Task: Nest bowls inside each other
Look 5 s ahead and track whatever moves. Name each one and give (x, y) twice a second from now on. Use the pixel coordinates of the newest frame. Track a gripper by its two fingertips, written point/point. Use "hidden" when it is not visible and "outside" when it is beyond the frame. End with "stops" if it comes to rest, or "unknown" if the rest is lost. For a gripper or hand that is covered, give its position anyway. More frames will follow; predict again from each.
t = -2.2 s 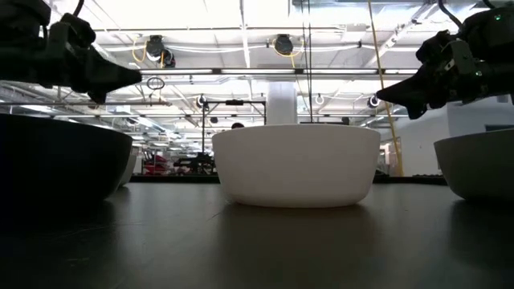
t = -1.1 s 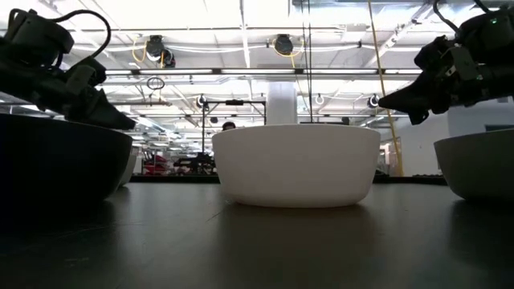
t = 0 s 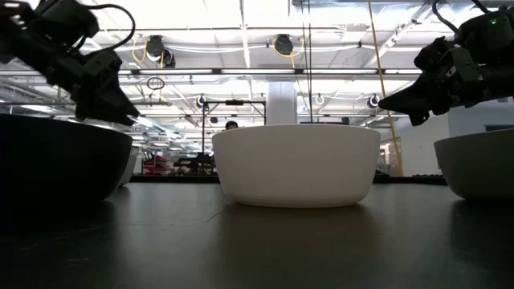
small light gray bowl: (100, 167) (100, 167) (100, 167) (100, 167) (100, 167) (99, 167) (98, 168) (113, 168) (129, 157) (148, 137) (163, 110)
left gripper: (132, 125)/(140, 115) (122, 145)/(136, 136) (114, 156)/(128, 145) (105, 164)/(121, 154) (106, 164)/(121, 154) (107, 163)/(118, 156) (110, 161)/(113, 158) (116, 158)/(119, 155) (132, 145)/(134, 142) (154, 123)/(157, 120) (166, 94)/(168, 90)

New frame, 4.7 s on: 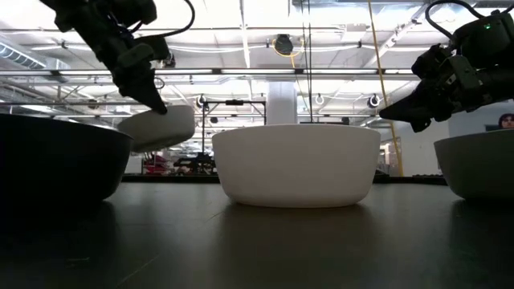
small light gray bowl: (157, 128) (167, 97) (177, 66) (187, 51) (202, 43) (234, 51) (255, 72) (258, 86) (258, 91) (270, 95) (273, 133)
left gripper: (164, 114)/(166, 111) (167, 80)/(170, 76) (171, 46)/(174, 42) (178, 28)/(180, 24) (191, 19)/(192, 15) (224, 27)/(226, 23) (250, 50)/(253, 46) (254, 64)/(257, 60) (248, 72)/(251, 68) (249, 74)/(252, 70) (255, 116)/(258, 113)

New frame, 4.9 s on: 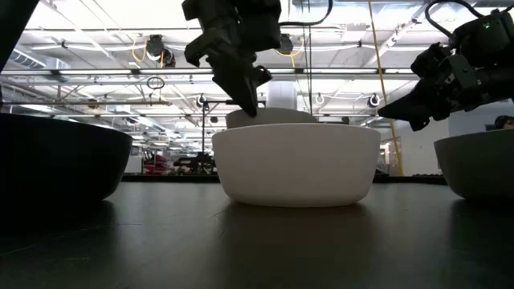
left gripper: (253, 117)/(256, 114) (261, 112)/(264, 108) (262, 124)/(265, 121) (257, 139)/(261, 136) (253, 140)/(259, 137) (249, 130)/(259, 128) (247, 103)/(260, 104) (245, 75)/(261, 79) (243, 59)/(262, 64) outside outside

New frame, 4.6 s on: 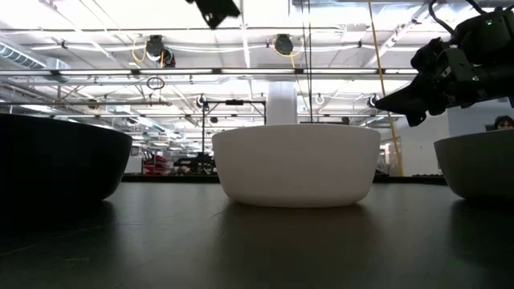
left gripper: outside outside outside (170, 38)/(170, 34) (163, 66)/(163, 62) (155, 72)/(155, 69) (144, 77)/(144, 75) (138, 86)/(137, 84) (136, 91)/(135, 88) stops
right gripper: (374, 105)/(375, 103) (374, 106)/(375, 104) (374, 107)/(375, 104) (374, 108)/(375, 105) (374, 108)/(375, 105) (374, 108)/(375, 105) (374, 108)/(375, 105) (374, 108)/(375, 105) (374, 108)/(375, 105) (375, 105)/(376, 103) (389, 56)/(382, 61)

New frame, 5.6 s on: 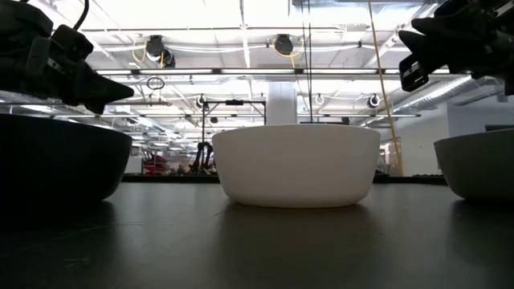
left gripper: (134, 94)/(133, 91) (134, 94)/(133, 91) (134, 94)/(133, 91) (134, 104)/(133, 101) stops
right gripper: (412, 22)/(398, 33) (405, 59)/(395, 63) (398, 96)/(391, 94) (423, 114)/(409, 91) (462, 121)/(456, 112) (484, 118)/(465, 130) (494, 120)/(469, 139) (503, 124)/(473, 146) (512, 147)/(480, 164) (511, 159)/(488, 169) (501, 163)/(494, 166)

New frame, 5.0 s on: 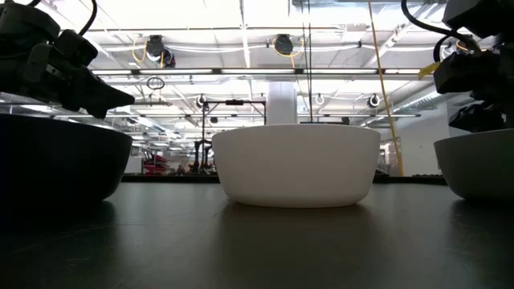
gray bowl with label: (509, 165) (510, 148) (511, 131) (507, 100) (491, 67) (460, 47) (430, 27) (410, 11) (408, 6) (401, 4) (384, 1)
right gripper: (501, 163)/(494, 166) (500, 153)/(493, 156) (498, 142)/(493, 146) (492, 115)/(487, 119) (477, 84)/(473, 88) (454, 65)/(450, 69) (431, 47)/(428, 50) (416, 32)/(413, 35) (414, 27)/(411, 31) (404, 19)/(401, 23) (385, 9)/(382, 12)

